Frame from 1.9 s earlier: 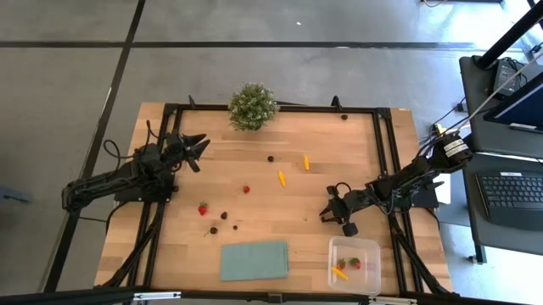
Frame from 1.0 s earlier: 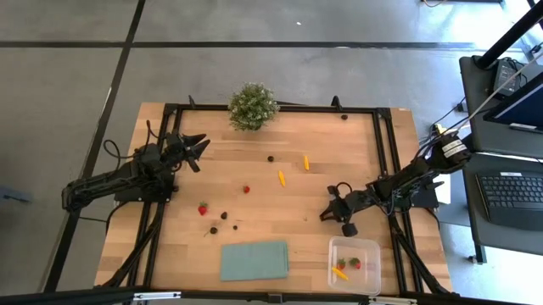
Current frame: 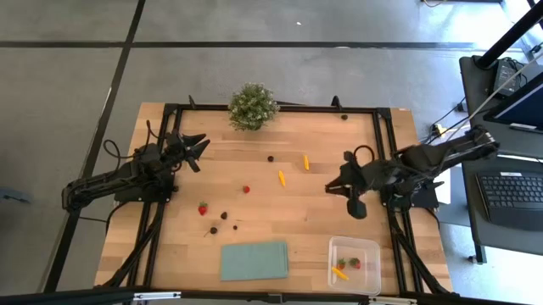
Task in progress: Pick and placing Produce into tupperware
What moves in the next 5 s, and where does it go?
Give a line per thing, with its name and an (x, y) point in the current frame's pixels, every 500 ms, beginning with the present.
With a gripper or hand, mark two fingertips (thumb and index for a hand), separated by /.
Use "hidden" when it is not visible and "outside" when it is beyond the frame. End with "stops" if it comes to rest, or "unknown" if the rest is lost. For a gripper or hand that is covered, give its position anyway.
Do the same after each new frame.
blueberry: (327, 190) hidden hidden hidden hidden hidden (352, 253) stops
robot's right gripper: (327, 194)/(327, 190) (346, 244)/(346, 241) (349, 255)/(351, 252) (348, 256)/(350, 251) (350, 258)/(352, 253) (339, 223)/(340, 218) (326, 146)/(330, 142) (329, 119)/(340, 110) (335, 108)/(350, 102) (334, 113)/(348, 110) (335, 111)/(349, 108)

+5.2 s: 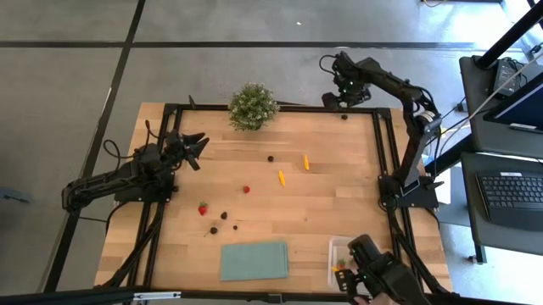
human hand: (356, 297)/(374, 293) (360, 292)/(380, 287) (357, 293)/(378, 287) (356, 292)/(376, 287) (356, 288)/(375, 282) (358, 287)/(377, 280) stops
robot's right gripper: (333, 110)/(347, 108) (339, 112)/(353, 111) (337, 117)/(351, 115) (337, 121)/(350, 119) (336, 115)/(350, 114) (337, 118)/(349, 117) (337, 118)/(349, 118) (339, 118)/(350, 119) (341, 118)/(350, 119) (340, 119)/(349, 120) (339, 123)/(348, 123)

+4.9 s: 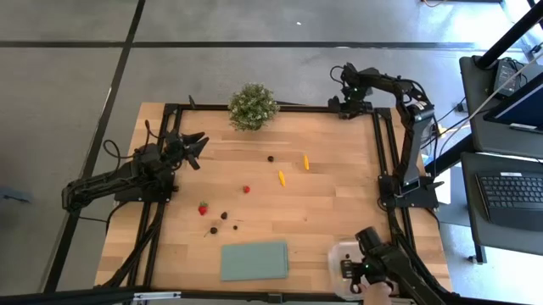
clear plastic tupperware: (355, 270) (347, 273) (345, 273) stops

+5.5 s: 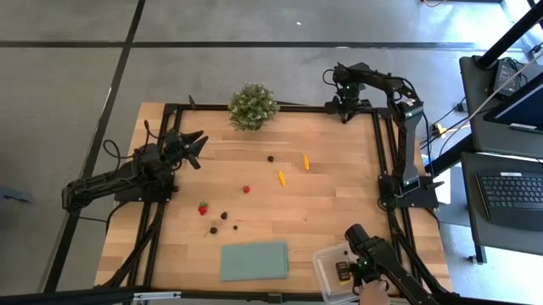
human hand: (359, 286)/(379, 280) (357, 290)/(378, 281) (356, 291)/(378, 282) (355, 291)/(380, 283) (355, 292)/(381, 283) (354, 292)/(382, 284) (353, 291)/(382, 284) (353, 291)/(379, 284) (354, 291)/(378, 284) (359, 293)/(380, 285) (367, 297)/(388, 290)

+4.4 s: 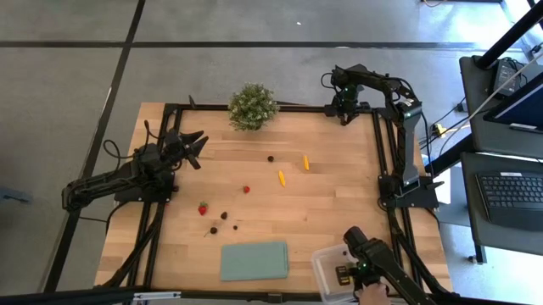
blackberry: (344, 123) (346, 122) (343, 121) (356, 152) hidden hidden hidden hidden hidden hidden hidden
clear plastic tupperware: (341, 273) (340, 273) (340, 273) (340, 273) (340, 273) (340, 273) (340, 269) (335, 258) (331, 249) stops
yellow baby corn: (347, 280) (346, 280) (346, 280) (346, 280) (346, 280) (346, 280) (345, 276) (340, 265) (337, 257) stops
red strawberry: (350, 268) (349, 268) (349, 268) (349, 268) (349, 268) (349, 268) (348, 264) (344, 254) (340, 247) stops
small leafy strawberry: hidden (344, 273) (344, 273) (344, 273) (344, 273) (344, 273) (343, 269) (339, 259) (336, 251) stops
human hand: (356, 291)/(378, 284) (367, 297)/(388, 290) outside outside outside outside outside outside outside outside outside
robot's right gripper: (342, 125)/(346, 125) (345, 124)/(348, 124) (342, 124)/(345, 123) (362, 164)/(364, 162) (346, 225)/(349, 222) (334, 267)/(338, 263) (327, 260)/(331, 257) (322, 243)/(327, 241) (315, 244)/(322, 240) (311, 216)/(322, 205) (291, 159)/(299, 146)

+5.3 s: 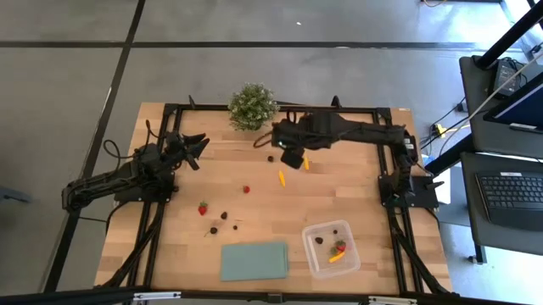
yellow baby corn: (306, 162) (306, 162) (306, 162) (306, 162) (305, 163) (304, 163) (303, 164) (303, 164) (304, 164) hidden (322, 159)
robot's right gripper: (294, 143)/(301, 130) (301, 147)/(311, 138) (299, 154)/(310, 149) (299, 161)/(310, 156) (299, 162)/(310, 157) (302, 170)/(313, 165) (299, 168)/(310, 163) (301, 167)/(308, 164) (305, 167)/(306, 167) (302, 158)/(303, 158) (321, 163)/(321, 162)

